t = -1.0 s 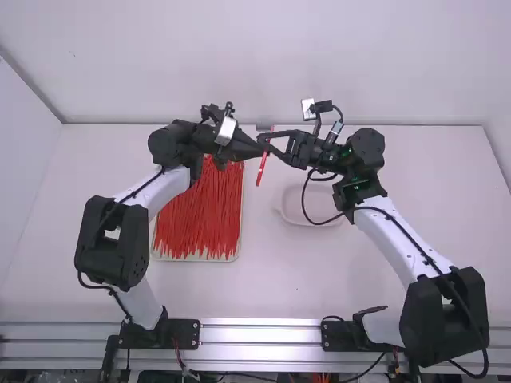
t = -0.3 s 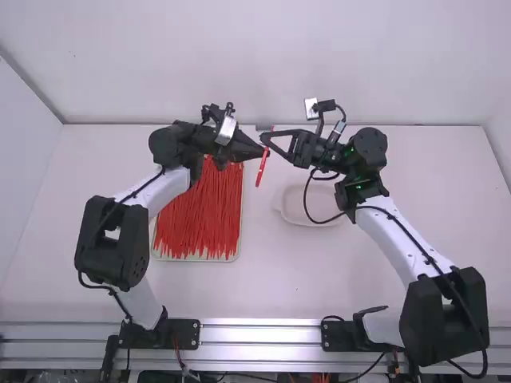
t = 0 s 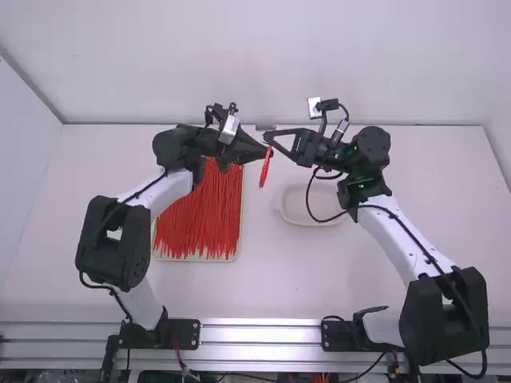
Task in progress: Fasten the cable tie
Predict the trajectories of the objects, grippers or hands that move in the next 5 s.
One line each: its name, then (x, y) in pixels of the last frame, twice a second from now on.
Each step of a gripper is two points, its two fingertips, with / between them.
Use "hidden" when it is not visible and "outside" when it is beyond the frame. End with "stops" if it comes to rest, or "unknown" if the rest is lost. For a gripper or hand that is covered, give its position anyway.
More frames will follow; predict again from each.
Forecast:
red cable tie: (266, 163) (271, 155) (275, 146) (277, 149) (256, 136) (259, 129) (262, 123) (263, 121) (265, 119) (278, 118) (294, 136)
robot's left gripper: (273, 154)/(273, 154) (279, 160)/(279, 160) (278, 165)/(278, 165) (275, 173)/(275, 173) (256, 155)/(256, 155) (256, 144)/(256, 144) (261, 142)/(261, 142) (267, 146)/(267, 146) (268, 137)/(267, 147) (258, 114)/(257, 144) (248, 135)/(250, 148)
robot's right gripper: (266, 135)/(266, 135) (265, 115)/(265, 115) (272, 97)/(272, 97) (274, 95)/(281, 95) (267, 126)/(279, 127) (254, 127)/(266, 125) (255, 124)/(263, 124) (259, 123)/(259, 123) (258, 125)/(258, 125) (270, 125)/(270, 125) (290, 137)/(290, 137)

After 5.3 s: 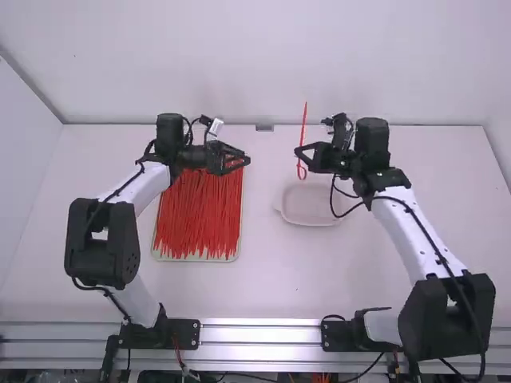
red cable tie: (303, 147) (309, 165) (315, 184) (310, 196) (312, 200) stops
robot's left gripper: (244, 154)/(249, 161) (238, 172)/(247, 180) (237, 171)/(247, 180) (237, 171)/(247, 180) (227, 172)/(241, 180) (204, 177)/(225, 181) (198, 181)/(221, 184) (190, 181)/(211, 184) (172, 182)/(186, 183) (169, 208)/(172, 208) (173, 231)/(173, 231)
robot's right gripper: (297, 151)/(297, 151) (312, 174)/(312, 174) (319, 184)/(319, 184) (305, 190)/(313, 192) (305, 192)/(330, 202) (309, 197)/(338, 206) (309, 195)/(337, 203) (349, 201)/(371, 208) (351, 233)/(363, 234) (360, 226)/(363, 226) (366, 219)/(366, 219)

